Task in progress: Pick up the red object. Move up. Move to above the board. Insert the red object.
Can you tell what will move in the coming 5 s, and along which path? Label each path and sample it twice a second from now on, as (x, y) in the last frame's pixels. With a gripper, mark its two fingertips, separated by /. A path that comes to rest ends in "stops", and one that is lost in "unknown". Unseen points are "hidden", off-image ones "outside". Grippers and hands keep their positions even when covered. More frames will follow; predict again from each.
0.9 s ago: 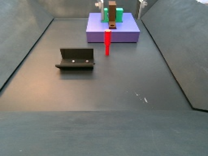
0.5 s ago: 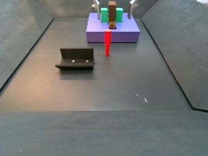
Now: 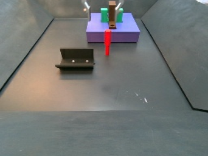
red peg: (108, 41) (108, 41) (108, 41) (108, 41) (108, 41) (107, 41) (107, 41) (106, 40) (107, 31) (108, 7) hidden
gripper: (89, 20)/(113, 21) (93, 28)/(116, 29) (93, 32)/(115, 33) (94, 35)/(116, 37) (96, 39)/(117, 40) (101, 37)/(111, 38) (101, 38)/(111, 38) (102, 38)/(111, 39) (101, 27)/(111, 27) outside outside

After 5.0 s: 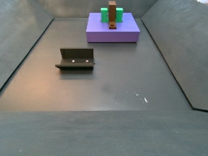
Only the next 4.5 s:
red peg: hidden hidden hidden (112, 3) (111, 9) (111, 11) (112, 12) (112, 14) (112, 16) (112, 17)
gripper: outside outside outside outside (106, 5)/(115, 5) (106, 8)/(115, 8) (106, 8)/(115, 9) (108, 9)/(117, 9) (108, 11)/(117, 11) (107, 17)/(115, 17)

